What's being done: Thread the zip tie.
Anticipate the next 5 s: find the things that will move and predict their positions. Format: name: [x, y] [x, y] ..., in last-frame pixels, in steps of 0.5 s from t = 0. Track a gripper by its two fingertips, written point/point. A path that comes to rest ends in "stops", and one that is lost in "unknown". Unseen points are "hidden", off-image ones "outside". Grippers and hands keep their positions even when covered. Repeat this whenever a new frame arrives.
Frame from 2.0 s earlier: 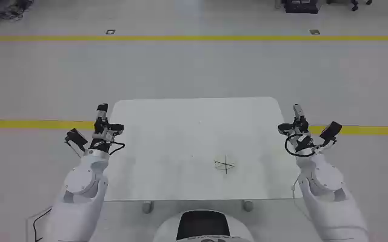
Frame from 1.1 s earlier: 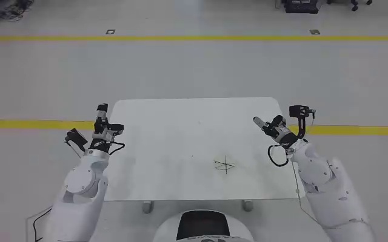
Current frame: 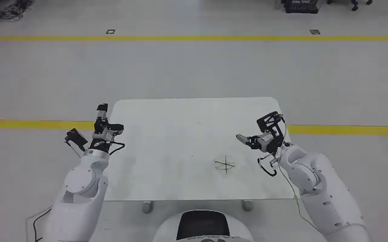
robot's right gripper: [235, 137]/[263, 122] [229, 144]/[255, 120] [227, 147]/[251, 122] [234, 147]/[254, 118] [227, 153]/[242, 124] [224, 163]/[237, 135] [223, 167]/[236, 140] [221, 170]/[234, 144] [219, 170]/[232, 145] stops

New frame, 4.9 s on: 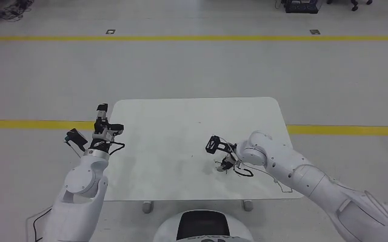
robot's right gripper: [218, 172]/[230, 146] [219, 174]/[229, 151] [221, 168]/[226, 156] [221, 169]/[226, 158] [220, 173]/[224, 164] [220, 170]/[223, 162] [221, 168]/[223, 163] [222, 166]/[222, 165] stops

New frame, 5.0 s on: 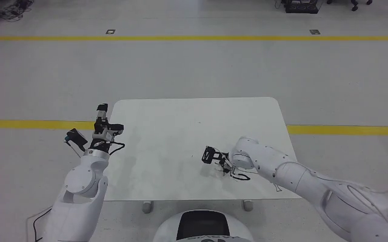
black zip tie: [224, 165] [223, 165] [223, 165] [222, 167] [217, 160] [216, 157] [216, 156] [217, 154] [219, 152] [221, 150] [224, 149]
robot's left gripper: [118, 126]/[103, 105] [118, 126]/[103, 105] [118, 126]/[103, 105] [118, 126]/[103, 105] [118, 126]/[103, 105] [118, 126]/[103, 105] [118, 126]/[103, 105] [143, 129]/[140, 112] [159, 134]/[166, 119] [187, 143]/[200, 132] [192, 144]/[206, 133]
robot's right gripper: [223, 166]/[223, 166] [222, 167]/[223, 167] [222, 165]/[222, 164] [222, 163]/[222, 162] [216, 159]/[217, 159] [214, 158]/[214, 158] [215, 157]/[216, 157] [218, 155]/[218, 155] [222, 154]/[222, 154] [220, 150]/[220, 150] [221, 149]/[221, 149]

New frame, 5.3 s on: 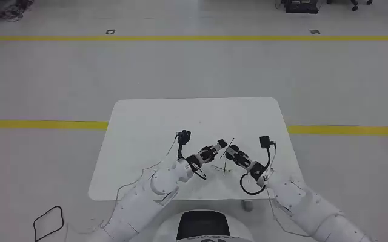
black zip tie: [227, 148] [229, 147] [228, 146] [228, 146] [229, 146] [229, 146] [229, 145] [222, 147] [218, 151] [218, 156] [218, 163]
robot's left gripper: [209, 153]/[224, 143] [213, 153]/[226, 141] [217, 156]/[228, 143] [216, 156]/[227, 143] [218, 154]/[227, 144] [223, 150]/[226, 147] [225, 149]/[225, 149] [220, 149]/[220, 149] [213, 150]/[213, 150] [213, 168]/[213, 167] [214, 169]/[214, 169]
robot's right gripper: [226, 148]/[226, 148] [228, 147]/[228, 147] [227, 146]/[228, 147] [228, 146]/[228, 146] [228, 145]/[228, 145] [228, 145]/[228, 145] [227, 145]/[228, 145] [227, 145]/[233, 148] [227, 152]/[237, 154] [235, 156]/[239, 162] [236, 158]/[239, 165]

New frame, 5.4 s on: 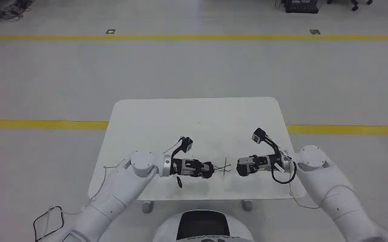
robot's left gripper: [213, 170]/[213, 169] [216, 175]/[216, 175] [215, 173]/[215, 173] [215, 170]/[215, 169] [216, 171]/[216, 171] [216, 172]/[217, 172] [217, 172]/[217, 172] [216, 176]/[218, 168] [212, 179]/[218, 160] [215, 172]/[220, 151] [216, 174]/[223, 154]
robot's right gripper: [239, 161]/[238, 170] [237, 158]/[233, 171] [235, 160]/[232, 169] [234, 164]/[233, 170] [234, 165]/[234, 168] [234, 166]/[234, 167] [234, 166]/[234, 166] [234, 166]/[234, 166] [232, 166]/[232, 166] stops

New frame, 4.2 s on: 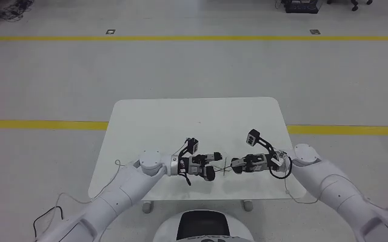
robot's left gripper: [213, 175]/[220, 155] [216, 173]/[222, 153] [216, 174]/[223, 155] [217, 175]/[224, 156] [217, 176]/[224, 157] [219, 175]/[224, 158] [221, 171]/[225, 161] [223, 171]/[225, 164] [224, 169]/[225, 167] stops

